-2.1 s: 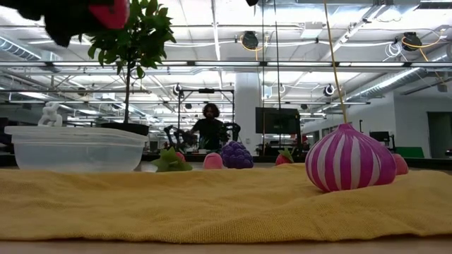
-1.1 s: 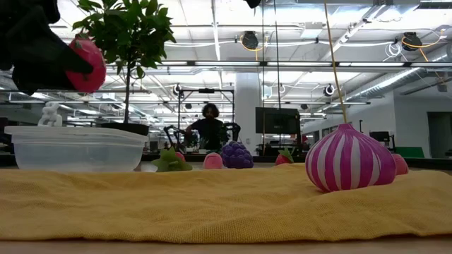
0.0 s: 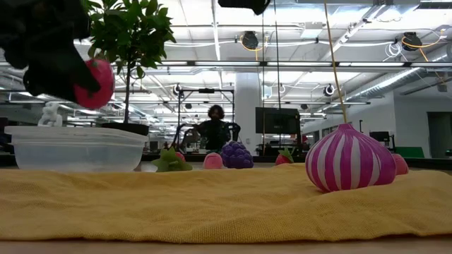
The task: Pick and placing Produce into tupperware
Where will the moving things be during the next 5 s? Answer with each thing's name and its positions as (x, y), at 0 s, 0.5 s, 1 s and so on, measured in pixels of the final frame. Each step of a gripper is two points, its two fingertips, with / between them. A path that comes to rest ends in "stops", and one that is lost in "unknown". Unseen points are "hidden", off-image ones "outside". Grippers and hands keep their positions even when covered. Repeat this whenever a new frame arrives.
pinkish-red toy fruit: (93, 84) (86, 77) (82, 84) (91, 98) (99, 110) (100, 119) (98, 127) (96, 128) (97, 143) (100, 152) (100, 152)
robot's left gripper: (97, 105)/(100, 92) (88, 96)/(92, 85) (78, 102)/(82, 91) (87, 116)/(93, 109) (93, 131)/(101, 126) (93, 135)/(102, 132) (90, 143)/(99, 142) (89, 144)/(97, 142) (88, 144)/(99, 142) (91, 141)/(102, 139) (96, 91)/(101, 75)
robot's right gripper: outside/(219, 3) outside/(220, 4) outside/(220, 4) outside/(220, 5) outside/(220, 5) outside/(220, 5) outside/(220, 5) outside/(220, 5) outside/(220, 5) outside/(220, 5) outside/(224, 19)

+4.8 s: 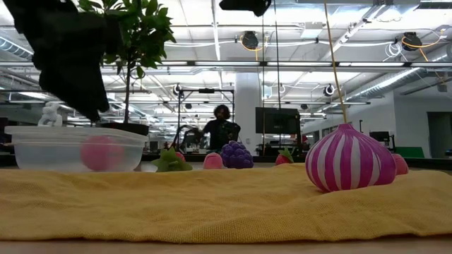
robot's left gripper: (98, 120)/(107, 112) (86, 53)/(81, 24) outside outside outside outside outside outside outside outside outside
robot's right gripper: outside/(221, 8) outside/(226, 22) (240, 41)/(238, 60) (234, 78)/(242, 93) (230, 58)/(237, 74) (231, 100)/(242, 109) (231, 125)/(243, 133) (230, 124)/(242, 134) (230, 142)/(243, 150) (227, 156)/(240, 163) (227, 161)/(238, 167)

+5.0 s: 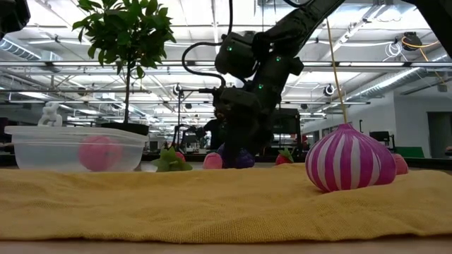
purple toy grapes: (236, 156) (234, 156) (234, 155) (213, 93) (195, 45) (185, 18) hidden hidden hidden hidden hidden
robot's left gripper: outside outside outside outside outside outside (146, 0)/outside (166, 1)/outside (177, 6)/outside (181, 1)/outside outside
robot's right gripper: (227, 161)/(238, 167) (225, 156)/(234, 162) (225, 153)/(233, 159) (205, 86)/(211, 102) (187, 34)/(190, 58) outside/(171, 0) outside outside outside outside outside

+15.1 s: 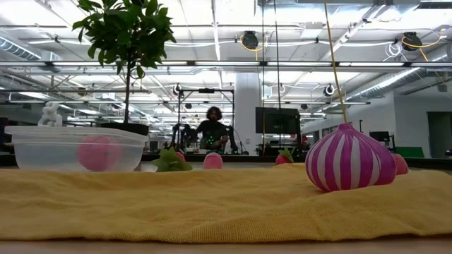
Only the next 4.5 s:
purple toy grapes: hidden hidden hidden hidden hidden (69, 33) (73, 63) (87, 78) (89, 88) (89, 101)
robot's left gripper: outside outside outside outside outside (96, 28)/(97, 12) (96, 89)/(101, 76) (107, 110)/(114, 101) (104, 110)/(110, 100) (99, 120)/(104, 109)

